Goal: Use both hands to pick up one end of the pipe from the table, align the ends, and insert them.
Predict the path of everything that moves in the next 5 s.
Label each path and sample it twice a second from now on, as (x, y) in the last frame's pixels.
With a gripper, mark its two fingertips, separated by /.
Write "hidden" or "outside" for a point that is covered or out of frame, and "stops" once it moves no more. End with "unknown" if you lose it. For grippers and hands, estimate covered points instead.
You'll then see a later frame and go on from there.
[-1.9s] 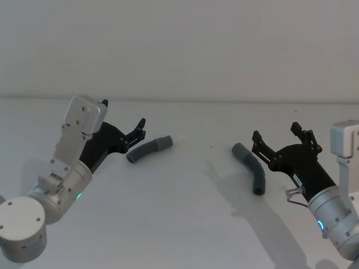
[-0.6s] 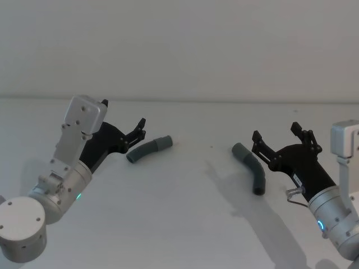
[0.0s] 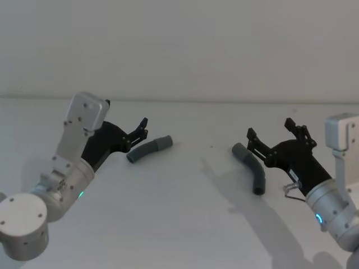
robot's left gripper: (110, 102)/(145, 121) (118, 110)/(152, 127) (123, 126)/(152, 145) (121, 133)/(146, 153) (118, 130)/(142, 150) (122, 128)/(146, 148) (133, 128)/(155, 149) (139, 131)/(159, 152) (143, 131)/(162, 152) (147, 131)/(165, 153) (147, 132)/(165, 154)
robot's right gripper: (251, 129)/(288, 119) (236, 124)/(270, 110) (233, 122)/(266, 109) (230, 128)/(263, 116) (229, 137)/(261, 125) (230, 146)/(261, 133) (234, 150)/(265, 139) (236, 153)/(266, 143) (236, 158)/(266, 147) (238, 160)/(267, 149) (238, 160)/(268, 150)

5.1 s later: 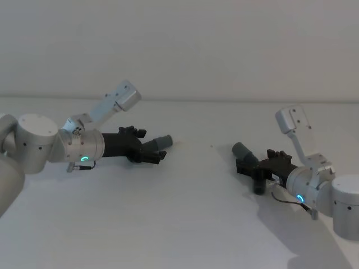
gray pipe with white connector: (152, 147) (152, 147) (152, 147) (151, 147) (152, 145) (156, 139) (154, 131) (147, 120) (142, 109) (143, 108) (144, 112)
gray corrugated pipe: (252, 166) (252, 166) (253, 165) (253, 164) (254, 160) (254, 147) (250, 132) (241, 130) (230, 140) (223, 140) (217, 134)
robot's left gripper: (147, 133)/(165, 155) (143, 137)/(162, 158) (146, 141)/(158, 155) (148, 145)/(154, 152) (148, 145)/(154, 152) (154, 137)/(159, 145) (156, 127)/(159, 138) (148, 113)/(148, 124) (144, 99)/(144, 112) (146, 101)/(146, 114) (148, 106)/(147, 118)
robot's right gripper: (238, 160)/(268, 150) (238, 160)/(268, 150) (244, 158)/(262, 152) (250, 156)/(257, 154) (251, 154)/(257, 152) (252, 139)/(256, 137) (247, 121)/(251, 118) (234, 123)/(237, 119) (223, 140)/(224, 135) (215, 138)/(217, 134) (211, 131)/(213, 126)

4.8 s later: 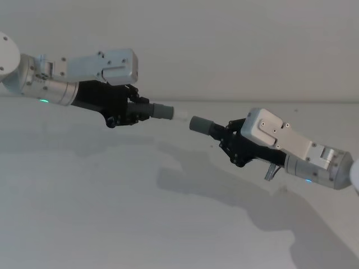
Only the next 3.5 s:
gray corrugated pipe: (219, 134) (215, 132) (213, 130) (214, 126) (215, 125) (213, 127) (211, 128) (210, 128)
robot's left gripper: (147, 104)/(147, 116) (148, 106)/(147, 118) (151, 105)/(151, 117) (153, 107)/(152, 119) (148, 108)/(147, 120) (147, 106)/(146, 118) (149, 107)/(148, 119) (149, 111)/(148, 123)
robot's right gripper: (213, 132)/(214, 128) (209, 130)/(211, 125) (206, 128)/(208, 124) (206, 124)/(208, 120) (208, 121)/(210, 117) (205, 125)/(207, 121) stops

